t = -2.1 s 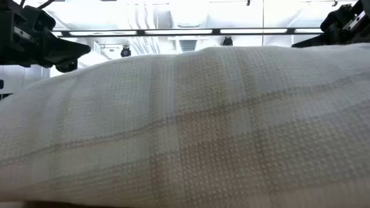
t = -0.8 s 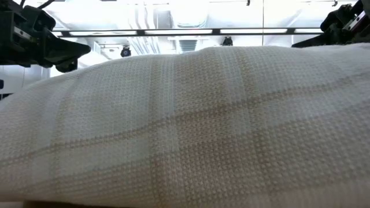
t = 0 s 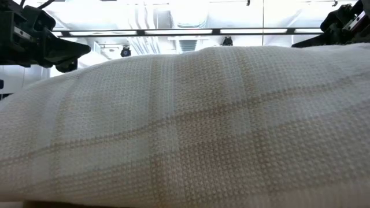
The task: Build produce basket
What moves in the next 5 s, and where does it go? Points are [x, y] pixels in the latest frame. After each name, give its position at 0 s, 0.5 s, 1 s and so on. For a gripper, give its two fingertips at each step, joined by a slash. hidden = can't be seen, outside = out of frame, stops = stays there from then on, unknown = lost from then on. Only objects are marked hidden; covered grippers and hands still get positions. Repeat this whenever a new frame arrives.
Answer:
robot's left gripper: [87, 51]/[87, 51] [87, 51]/[87, 51] [87, 51]/[87, 51] [87, 51]/[87, 51] [87, 51]/[87, 51] [87, 51]/[87, 51] [87, 51]/[87, 51] [88, 48]/[88, 48] [92, 47]/[92, 47] [92, 36]/[92, 36] [93, 37]/[93, 37]
robot's right gripper: [284, 53]/[284, 54] [284, 53]/[284, 54] [284, 53]/[284, 54] [284, 53]/[284, 54] [284, 53]/[284, 54] [284, 53]/[284, 54] [284, 53]/[283, 53] [287, 43]/[286, 44] outside/[281, 8] outside [305, 41]/[297, 45]

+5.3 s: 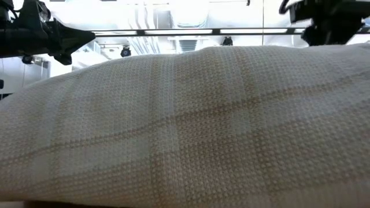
robot's right gripper: [317, 68]/[305, 70] [331, 97]/[321, 97] [329, 105]/[324, 104] [329, 118]/[332, 113] [324, 132]/[328, 124] [331, 141]/[334, 130] [330, 140]/[334, 131] stops

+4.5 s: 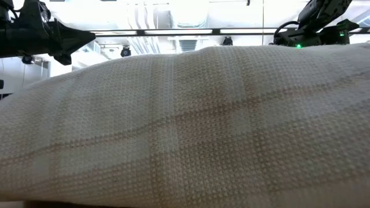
robot's right gripper: [330, 139]/[332, 132] [331, 139]/[332, 132] [329, 138]/[330, 132] [319, 133]/[321, 128] [316, 132]/[318, 127] [275, 96]/[278, 97] [224, 59]/[227, 64] [204, 77]/[208, 80] [210, 91]/[214, 92] [218, 95]/[221, 96] [219, 95]/[223, 97]

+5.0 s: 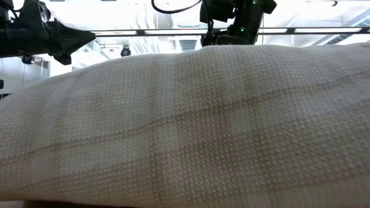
robot's right gripper: [219, 95]/[223, 97] [221, 96]/[224, 98] [221, 88]/[225, 91] [248, 52]/[253, 62] [277, 86]/[284, 93] [289, 119]/[297, 122] [294, 149]/[300, 144] [295, 145]/[299, 143] [296, 143]/[297, 143] stops

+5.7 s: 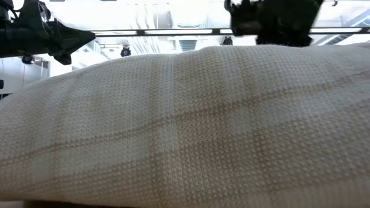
robot's right gripper: [247, 100]/[248, 100] [211, 77]/[212, 77] [206, 84]/[207, 84] [211, 91]/[212, 91] [212, 93]/[213, 92] [212, 92]/[213, 92] [228, 97]/[229, 97] [227, 97]/[229, 96] [223, 55]/[223, 66] outside outside

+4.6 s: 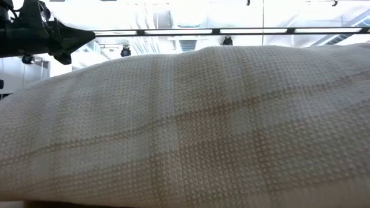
robot's right gripper: outside outside/[328, 8] outside/[344, 71] outside/[341, 93] outside/[332, 121] outside/[346, 151] outside/[352, 153] outside/[360, 153] outside/[358, 149] [329, 106]/[295, 105] [220, 42]/[215, 46]

